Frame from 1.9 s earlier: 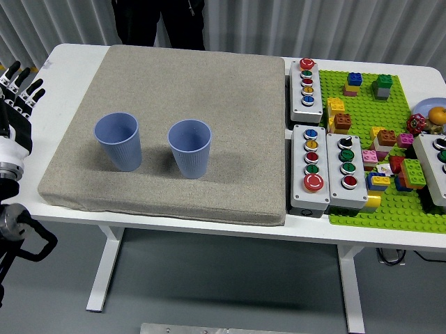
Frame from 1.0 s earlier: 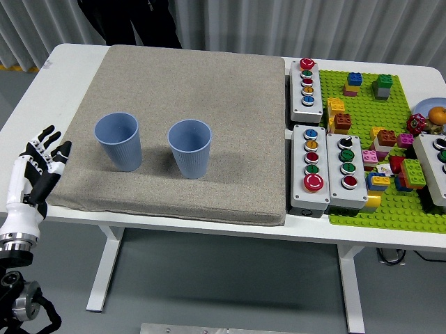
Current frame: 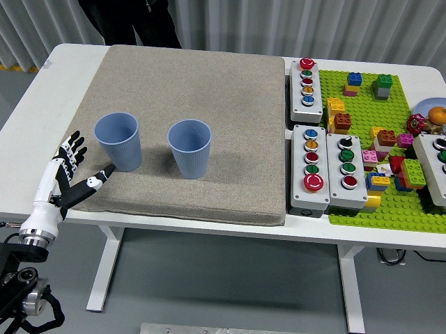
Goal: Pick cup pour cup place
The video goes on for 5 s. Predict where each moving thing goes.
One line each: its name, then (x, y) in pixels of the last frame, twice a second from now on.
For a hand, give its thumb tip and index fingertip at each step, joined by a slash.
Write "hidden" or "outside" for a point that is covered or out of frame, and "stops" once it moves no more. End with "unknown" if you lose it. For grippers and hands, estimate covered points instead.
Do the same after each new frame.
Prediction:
white robot hand: (114, 166)/(78, 132) (118, 162)/(84, 128) (124, 164)/(91, 131) (125, 162)/(93, 130) (131, 159)/(97, 130) (133, 156)/(98, 128) (137, 155)/(101, 129) (142, 154)/(105, 131) (143, 150)/(105, 128) stops

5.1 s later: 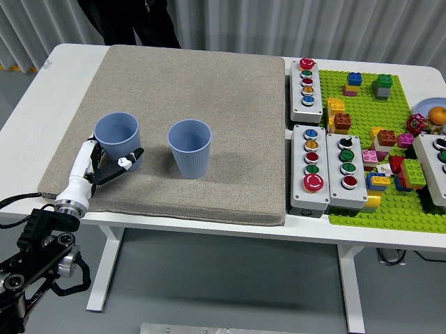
blue ribbed plastic cup: (119, 140) (119, 140) (121, 140) (118, 140) (118, 141) (118, 141) (117, 139) (125, 122) (134, 103) (147, 91) (159, 95)
white robot hand: (142, 150)/(105, 126) (141, 146)/(103, 124) (143, 147)/(105, 125) (139, 145)/(102, 124) (140, 144)/(102, 124) (140, 143)/(102, 123) (139, 142)/(101, 121) (148, 132)/(113, 102) (156, 120)/(129, 78) (166, 114)/(152, 61) (171, 120)/(171, 66)

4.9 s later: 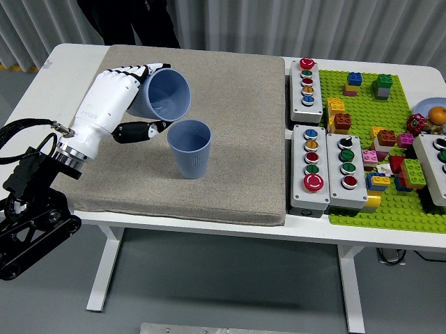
blue ribbed plastic cup: (159, 95) (160, 96) (161, 97) (161, 97) (160, 96) (157, 94) (158, 97) (158, 99) (161, 100) (163, 101) (162, 104)
white robot hand: (171, 120)/(170, 65) (170, 120)/(173, 68) (170, 120)/(175, 69) (169, 120)/(177, 69) (167, 118)/(176, 68) (164, 116)/(174, 67) (165, 119)/(175, 70) (165, 121)/(174, 73) (168, 122)/(179, 74) (169, 122)/(182, 75) (168, 125)/(182, 80)

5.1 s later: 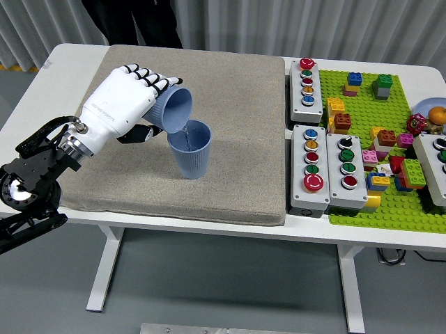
blue ribbed plastic cup: (162, 105) (166, 108) (164, 107) (162, 108) (159, 108) (158, 108) (153, 97) (143, 67) (123, 68) (102, 109) (96, 127)
white robot hand: (167, 125)/(182, 81) (170, 128)/(185, 84) (169, 127)/(184, 83) (167, 128)/(182, 85) (165, 128)/(179, 86) (163, 128)/(178, 87) (161, 119)/(168, 72) (157, 93)/(147, 36) (144, 87)/(112, 40) (123, 109)/(86, 93) (116, 122)/(77, 118)

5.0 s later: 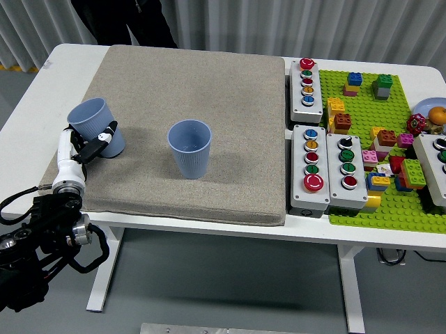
blue ribbed plastic cup: (96, 127) (100, 125) (102, 125) (104, 124) (105, 127) (106, 130) (108, 132) (109, 134) (111, 135) stops
white robot hand: (116, 122)/(77, 118) (121, 122)/(82, 114) (123, 123)/(84, 114) (128, 126)/(88, 113) (128, 129)/(89, 116) (130, 133)/(90, 118) (131, 135)/(92, 120) (134, 138)/(94, 122) (136, 140)/(95, 121) (139, 142)/(93, 120) (132, 142)/(93, 115)

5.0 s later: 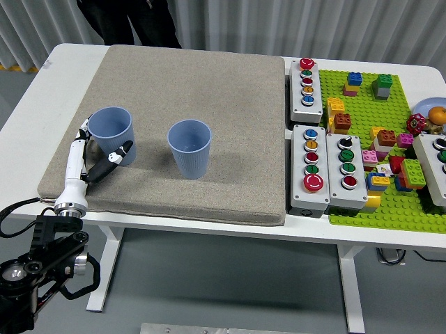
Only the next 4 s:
white robot hand: (132, 142)/(93, 115) (121, 170)/(84, 135) (117, 167)/(78, 128) (65, 108)/(30, 75) outside outside outside outside outside

